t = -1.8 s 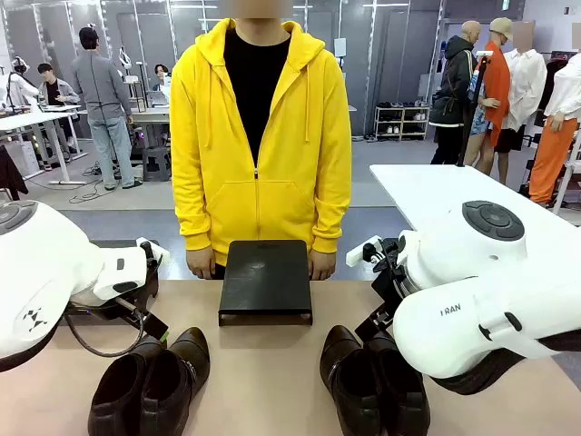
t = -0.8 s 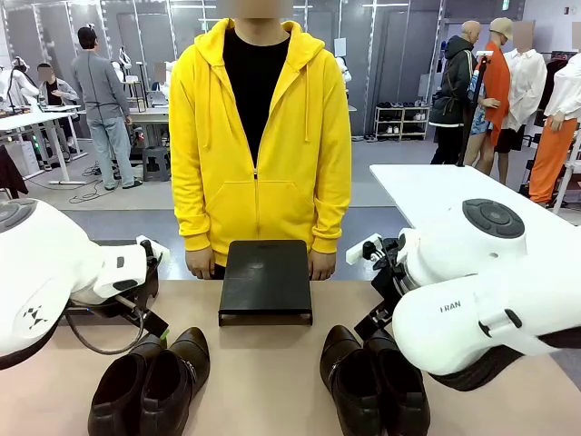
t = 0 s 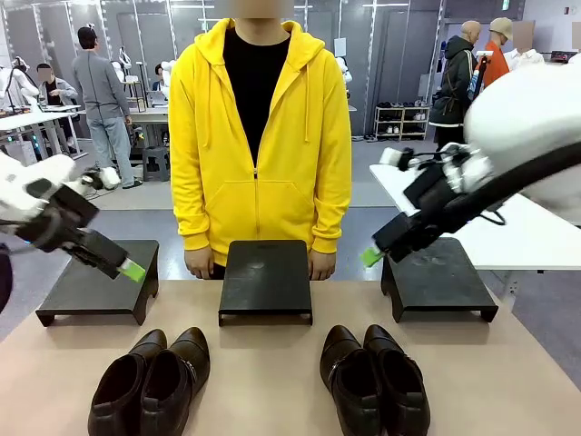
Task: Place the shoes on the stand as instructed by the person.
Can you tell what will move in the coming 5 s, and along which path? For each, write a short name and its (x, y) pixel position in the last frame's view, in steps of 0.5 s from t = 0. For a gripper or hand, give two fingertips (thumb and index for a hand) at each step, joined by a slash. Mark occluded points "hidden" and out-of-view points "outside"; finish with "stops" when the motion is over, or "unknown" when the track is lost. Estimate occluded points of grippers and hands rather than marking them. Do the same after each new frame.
hand on the left: (212, 273)/(207, 279) (211, 272)/(206, 278) (211, 272)/(207, 278) (213, 272)/(209, 277) (222, 263)/(218, 271) (221, 215)/(215, 224) (165, 182)/(151, 191) (132, 200)/(113, 215) (135, 215)/(115, 235) (142, 209)/(123, 229) (156, 199)/(135, 218)
hand on the right: (310, 273)/(314, 280) (309, 273)/(313, 280) (309, 273)/(313, 280) (310, 273)/(314, 280) (316, 274)/(321, 281) (326, 275)/(332, 282) (324, 275)/(330, 281) (317, 275)/(323, 281) (316, 275)/(322, 281) (322, 274)/(328, 280) (341, 274)/(346, 280)
robot's left gripper: (139, 277)/(121, 274) outside outside outside outside outside outside outside outside outside outside
robot's right gripper: (394, 261)/(368, 261) (519, 267)/(524, 236) outside outside outside stops

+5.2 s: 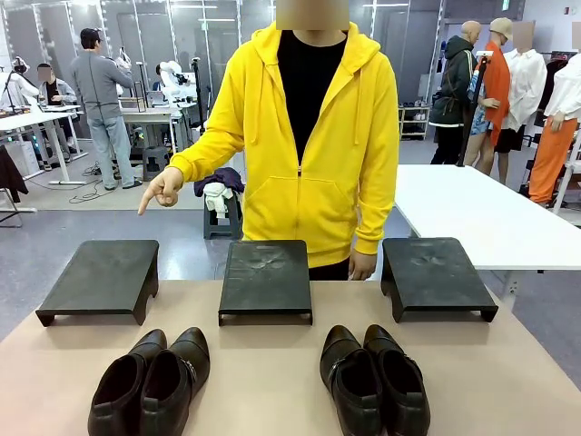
pair of black shoes: (150, 385) (150, 385) (150, 385) (150, 385) (150, 385) (150, 385) (150, 385) (150, 385) (145, 369) (126, 332) (87, 307)
hand on the left: (162, 196)/(140, 214) (157, 197)/(137, 216) (154, 199)/(136, 218) (152, 202)/(133, 220) (151, 202)/(132, 220) (151, 201)/(133, 220) (151, 201)/(133, 219) stops
hand on the right: (350, 274)/(356, 281) (338, 274)/(342, 281) (327, 275)/(332, 281) stops
robot's left gripper: outside (72, 285)/(16, 286) (120, 325)/(60, 329) (151, 335)/(94, 341) (165, 355)/(110, 365) (176, 369)/(125, 377) (161, 391)/(146, 394) (153, 392)/(152, 392) (154, 386)/(149, 386) (134, 326)/(129, 327) (93, 301)/(87, 301)

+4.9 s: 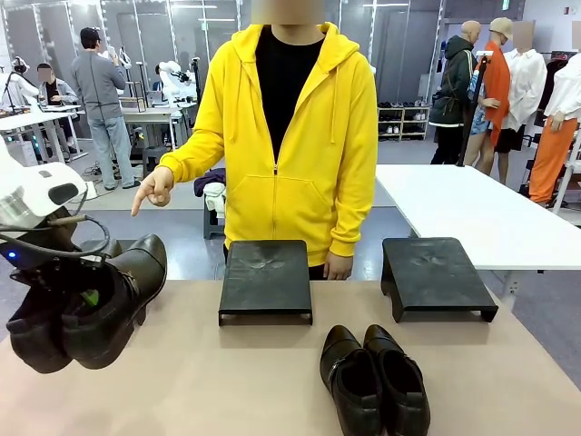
pair of black shoes: (87, 306) (86, 312) (79, 284) (71, 255) (83, 251) (92, 254) (96, 260) (97, 269) stops
hand on the left: (153, 197)/(133, 215) (154, 196)/(134, 213) (157, 195)/(137, 213) (160, 195)/(139, 213) (161, 192)/(140, 207) (160, 191)/(139, 205) (158, 190)/(135, 205) (157, 190)/(133, 204) (164, 189)/(143, 201) (208, 226)/(195, 236) (245, 256)/(239, 264)
hand on the right: (325, 274)/(330, 281) (326, 274)/(330, 281) (329, 275)/(334, 281) (332, 275)/(337, 281) (332, 275)/(337, 281) (331, 275)/(337, 281) (330, 275)/(336, 281) (330, 275)/(336, 281) (331, 275)/(337, 281) (341, 274)/(346, 280) (349, 272)/(355, 280)
robot's left gripper: (95, 301)/(89, 302) (94, 309)/(88, 309) (77, 286)/(71, 286) (64, 252)/(59, 252) (85, 251)/(81, 250) (93, 256)/(89, 255) (98, 262)/(94, 261) (106, 259)/(77, 257) (109, 257)/(76, 255) (106, 253)/(69, 251) (107, 255)/(70, 254)

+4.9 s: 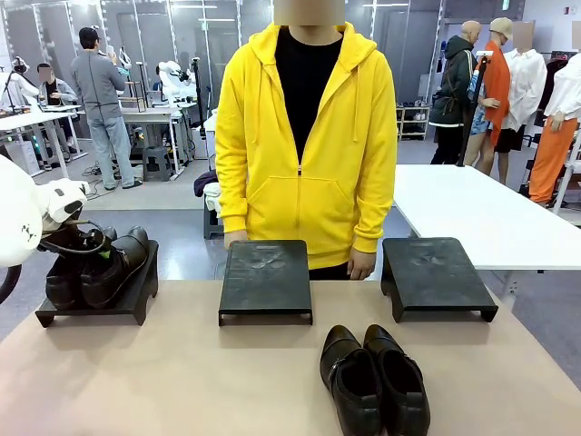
hand on the left: (243, 255)/(238, 263) (250, 261)/(244, 269) (242, 262)/(237, 269) (227, 265)/(222, 272) (217, 271)/(212, 277) (213, 272)/(209, 278) (182, 189)/(176, 195) (166, 122)/(158, 131) (204, 163)/(198, 178) (243, 203)/(238, 224) (250, 210)/(246, 232)
hand on the right: (349, 272)/(354, 280) (352, 271)/(356, 279) (348, 270)/(352, 277) (330, 270)/(334, 278) (317, 269)/(321, 278) (312, 269)/(315, 277) (310, 268)/(314, 277) (311, 268)/(314, 276) (313, 267)/(317, 275) (315, 266)/(319, 274) (320, 268)/(324, 276)
robot's left gripper: (107, 255)/(70, 254) (107, 255)/(70, 254) (104, 250)/(66, 251) (41, 228)/(7, 240) outside outside outside stops
robot's right gripper: outside outside outside outside outside outside outside outside outside outside outside/(577, 231)

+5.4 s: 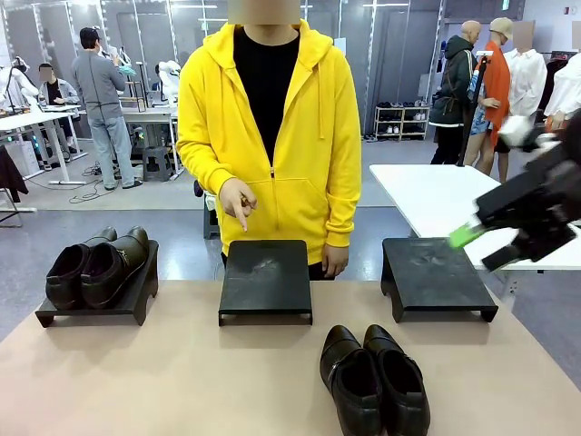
pair of black shoes: (375, 383) (375, 383) (375, 383) (375, 383) (375, 383) (374, 383) (373, 384) (371, 384) (368, 371) (349, 308) (303, 254)
hand on the left: (249, 209)/(245, 231) (252, 208)/(249, 230) (253, 207)/(249, 229) (253, 206)/(249, 228) (255, 204)/(251, 226) (256, 203)/(252, 226) (255, 203)/(252, 226) (254, 202)/(251, 224) (254, 201)/(251, 223) (252, 200)/(248, 222) (245, 198)/(239, 219)
hand on the right: (324, 269)/(328, 277) (331, 271)/(334, 279) stops
robot's right gripper: (478, 270)/(445, 247) (421, 314)/(374, 312) (414, 346)/(367, 352) (402, 363)/(356, 370) (390, 394)/(359, 398) (380, 396)/(364, 398) (375, 396)/(371, 396) (376, 396)/(372, 396) (373, 389)/(369, 389) (359, 310)/(355, 310) (302, 255)/(298, 255)

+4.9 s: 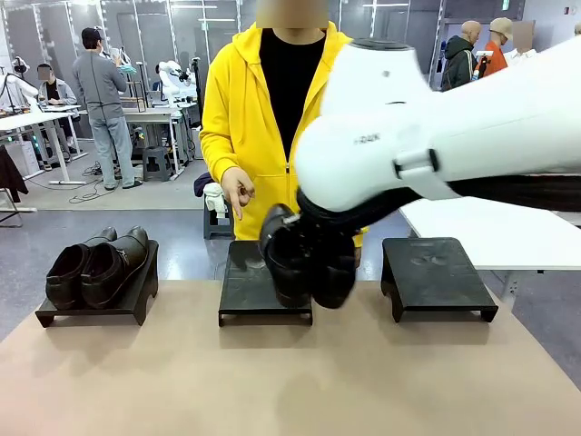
pair of black shoes: (308, 255) (285, 248) (261, 242) (262, 247) (263, 252) (264, 256) stops
hand on the left: (246, 198)/(241, 219) (241, 197)/(235, 218) (235, 195)/(230, 216) (235, 195)/(230, 216) (237, 195)/(232, 216) (240, 195)/(234, 216) (239, 195)/(234, 215) (233, 202)/(227, 219) (224, 226)/(220, 238) (226, 257)/(222, 264) (226, 260)/(222, 267)
robot's right gripper: (315, 263)/(311, 263) (275, 248)/(271, 248) (260, 252)/(257, 252) (262, 258)/(259, 258) (262, 265)/(259, 265) (269, 266)/(254, 266) (272, 259)/(251, 258) (282, 256)/(245, 253) stops

